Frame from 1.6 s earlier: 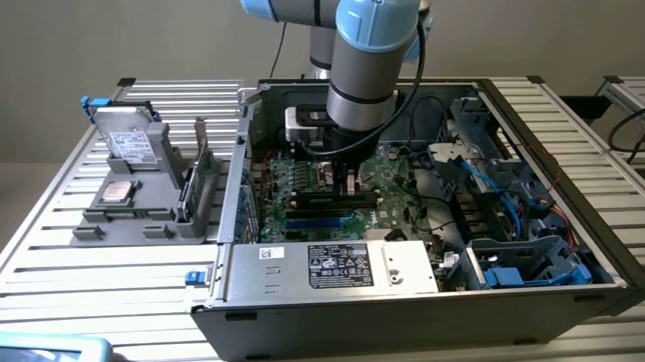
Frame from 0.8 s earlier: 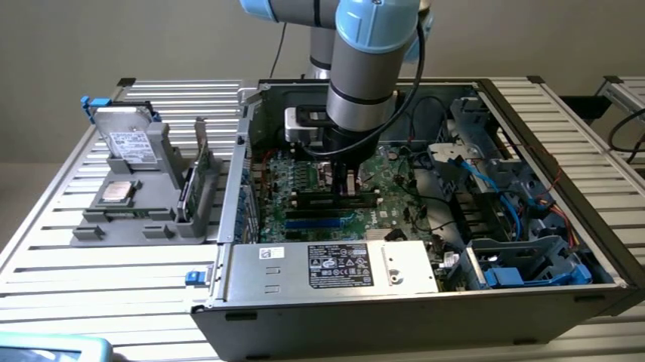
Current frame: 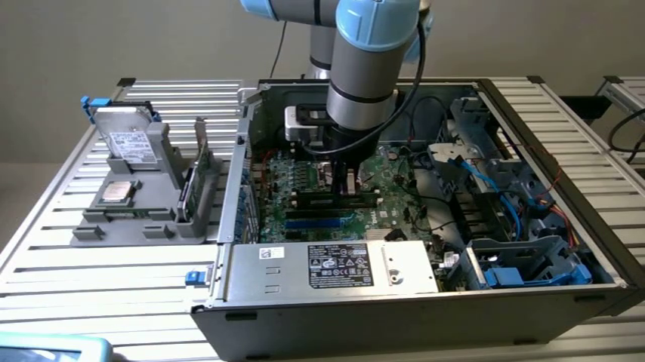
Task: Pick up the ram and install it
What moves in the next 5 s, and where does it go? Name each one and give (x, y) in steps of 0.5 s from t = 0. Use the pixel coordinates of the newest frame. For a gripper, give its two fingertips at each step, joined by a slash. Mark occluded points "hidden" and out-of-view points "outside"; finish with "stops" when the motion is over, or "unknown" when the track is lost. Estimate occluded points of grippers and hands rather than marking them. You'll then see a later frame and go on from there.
gripper: (336, 192)/(338, 204) (337, 189)/(338, 201) (337, 181)/(339, 193) (338, 177)/(340, 190) (338, 173)/(340, 185) (338, 169)/(340, 181) (338, 169)/(340, 181) (338, 169)/(340, 181) (338, 169)/(340, 181) (339, 174)/(339, 176) (341, 175)/(341, 175)

